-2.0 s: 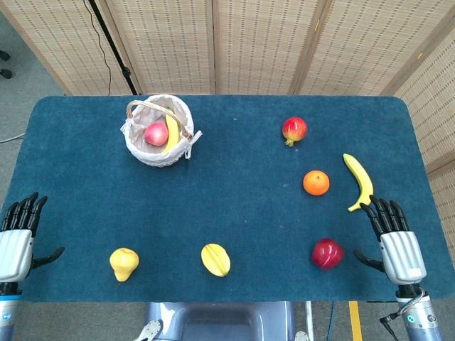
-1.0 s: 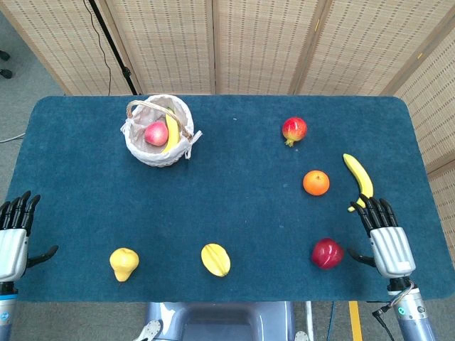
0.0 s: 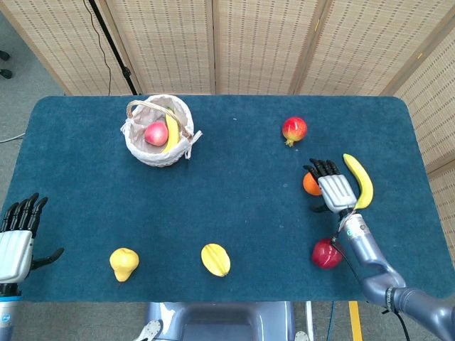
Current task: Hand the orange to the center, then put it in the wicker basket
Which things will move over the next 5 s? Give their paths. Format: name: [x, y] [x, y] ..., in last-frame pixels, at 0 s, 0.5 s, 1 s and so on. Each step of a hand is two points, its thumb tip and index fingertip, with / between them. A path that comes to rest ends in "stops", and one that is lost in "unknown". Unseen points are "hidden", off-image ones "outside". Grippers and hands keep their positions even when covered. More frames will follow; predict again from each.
orange: [316, 183] [319, 187] [313, 189] [274, 204] [237, 212] [213, 206] [208, 205] stops
left robot hand: [63, 249]/[47, 198] [64, 249]/[48, 198] [65, 248]/[48, 198] [59, 247]/[40, 196] [52, 245]/[30, 194] [50, 245]/[27, 194] [52, 245]/[29, 194] [51, 245]/[29, 193] [54, 245]/[32, 194] [60, 246]/[41, 195] [76, 244]/[62, 193]
right robot hand: [310, 207]/[304, 166] [310, 201]/[307, 177] [303, 201]/[301, 180] [264, 217]/[261, 196] [227, 225]/[223, 204] [204, 219]/[199, 197] [199, 218]/[194, 196] [207, 218]/[195, 189] [232, 213]/[215, 174] [285, 222]/[273, 186] [336, 242]/[333, 208]

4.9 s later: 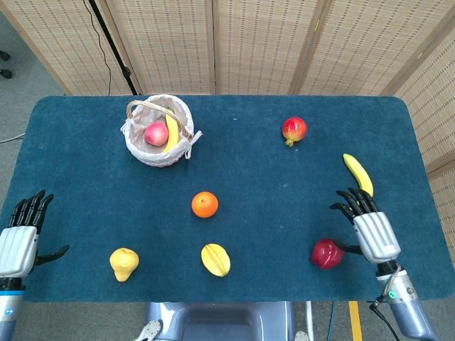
orange: [205, 205] [205, 205] [205, 205] [205, 205] [204, 206] [199, 207] [174, 195] [136, 177] [120, 152] [138, 133] [159, 141]
left robot hand: [69, 246]/[53, 195] [123, 235]/[121, 185] [166, 231]/[172, 182] [186, 233]/[195, 186] [194, 227]/[201, 190] [191, 219]/[195, 194] [167, 209]/[169, 183] [128, 191]/[132, 164] [113, 165]/[116, 138] [129, 145]/[136, 118] [144, 149]/[154, 119]
right robot hand: [333, 241]/[330, 207] [350, 253]/[351, 219] [364, 261]/[368, 227] [369, 263]/[376, 229] [369, 265]/[376, 233] [367, 268]/[373, 236] [365, 267]/[370, 237] [363, 268]/[368, 237] stops

